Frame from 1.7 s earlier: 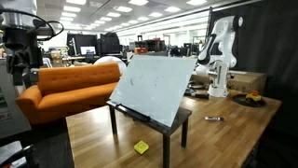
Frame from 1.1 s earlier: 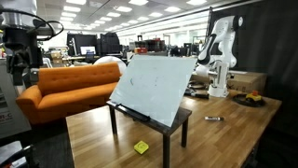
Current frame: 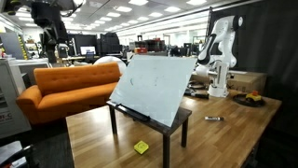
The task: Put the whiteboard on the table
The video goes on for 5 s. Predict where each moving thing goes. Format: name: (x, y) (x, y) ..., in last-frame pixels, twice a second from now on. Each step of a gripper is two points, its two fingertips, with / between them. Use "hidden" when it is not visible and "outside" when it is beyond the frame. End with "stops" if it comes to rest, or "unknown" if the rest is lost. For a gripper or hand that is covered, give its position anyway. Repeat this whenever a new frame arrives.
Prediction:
gripper: (62, 58)/(52, 63) (94, 44)/(88, 49) (116, 37)/(112, 42) (136, 32)/(132, 36) (148, 38)/(146, 40) (156, 46)/(155, 45) (157, 46)/(156, 44) (157, 46)/(156, 44) (157, 46)/(156, 44) (159, 46)/(160, 43) (156, 39)/(160, 38)

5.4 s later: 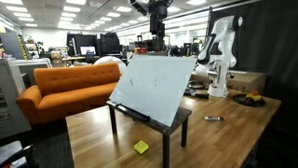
whiteboard: (153, 85) (153, 85) (153, 85) (153, 85) (153, 85) (153, 85) (152, 84) (151, 81) (149, 78) (147, 75) (147, 73)
gripper: (155, 45)/(160, 46) (158, 48)/(164, 49) (160, 53)/(166, 54) (162, 58)/(168, 58) (161, 63)/(167, 63) (159, 65)/(164, 66) (160, 64)/(162, 64) (157, 61)/(159, 61) (153, 56)/(154, 57) (151, 52)/(152, 52) (152, 50)/(152, 50)

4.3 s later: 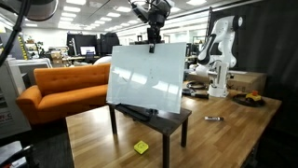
whiteboard: (148, 76) (147, 74) (147, 71) (147, 69) (146, 68) (141, 64) (126, 72) (110, 79) (101, 87) (108, 97) (115, 107)
gripper: (151, 53)/(152, 54) (151, 50)/(152, 50) (151, 49)/(152, 50) (149, 46)/(149, 46) (148, 45)/(148, 45) (144, 40)/(145, 40) (132, 38)/(133, 38) (115, 43)/(116, 44) (101, 56)/(102, 57) (106, 70)/(107, 70) (112, 78)/(113, 78)

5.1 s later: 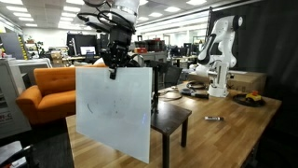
whiteboard: (115, 108) (120, 112) (125, 116) (128, 121) (130, 126) (130, 128) (130, 129) (130, 130) (131, 130) (132, 130) (134, 130)
gripper: (112, 79)/(114, 79) (117, 85)/(118, 85) (121, 89)/(122, 89) (124, 95)/(125, 94) (126, 100)/(127, 100) (126, 103)/(127, 103) (126, 104)/(127, 104) (126, 105)/(127, 105) (126, 105)/(127, 105) (127, 105)/(128, 105) (131, 105)/(132, 105)

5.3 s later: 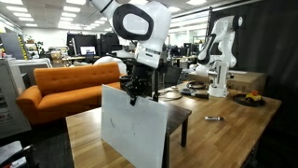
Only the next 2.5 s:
gripper: (132, 105)/(133, 104) (133, 104)/(134, 104) (133, 104)/(135, 104) (129, 104)/(138, 102) (128, 100)/(143, 98) (129, 85)/(144, 83)

